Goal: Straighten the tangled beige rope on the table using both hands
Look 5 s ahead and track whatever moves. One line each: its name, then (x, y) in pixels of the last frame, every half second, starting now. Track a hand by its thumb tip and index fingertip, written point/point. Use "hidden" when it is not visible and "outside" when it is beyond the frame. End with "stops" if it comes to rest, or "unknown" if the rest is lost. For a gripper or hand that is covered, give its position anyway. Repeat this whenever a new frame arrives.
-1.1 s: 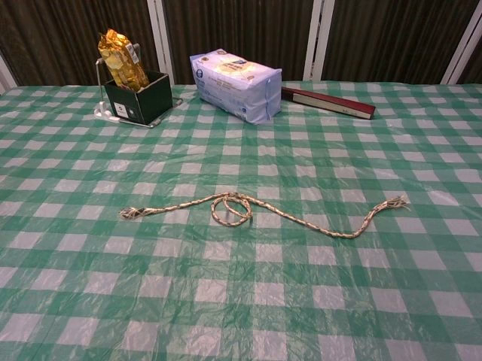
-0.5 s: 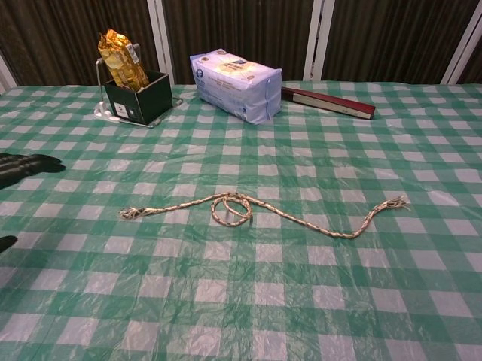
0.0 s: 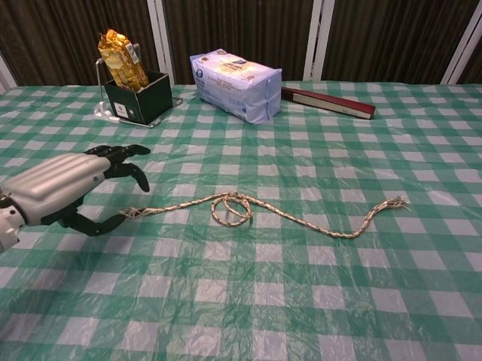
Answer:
beige braided rope: (258, 209) (258, 209) (258, 209) (257, 209) (255, 210) (251, 211) (248, 212) (247, 212) (247, 211) (253, 207) (269, 199)
left robot hand: (124, 217)/(147, 191) (137, 209)/(149, 196) (141, 213)/(147, 205) (140, 214)/(142, 209) (134, 212)/(134, 208) (126, 210)/(125, 206) (119, 207)/(118, 202) (119, 205)/(118, 201) (117, 203)/(117, 199) (108, 194)/(108, 189) (79, 173)/(78, 168)
right robot hand: outside outside outside outside outside outside (401, 211)/(377, 195) (382, 209)/(372, 201) (382, 208)/(382, 202) (405, 192)/(408, 187) (457, 169)/(461, 163)

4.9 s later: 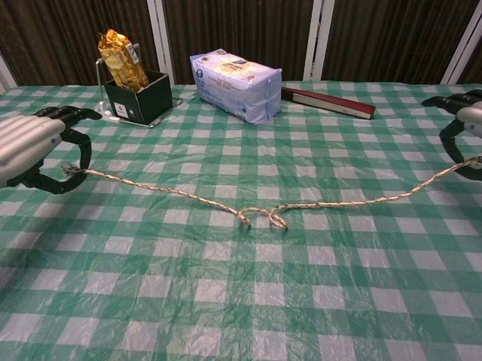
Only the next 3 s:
beige braided rope: (270, 201) (267, 193) (265, 187) (269, 200) (276, 199) stops
left robot hand: (84, 174)/(84, 168) (56, 169)/(53, 165) (50, 173)/(49, 168) (55, 183)/(53, 178) (69, 197)/(92, 155) (44, 184)/(67, 129) outside

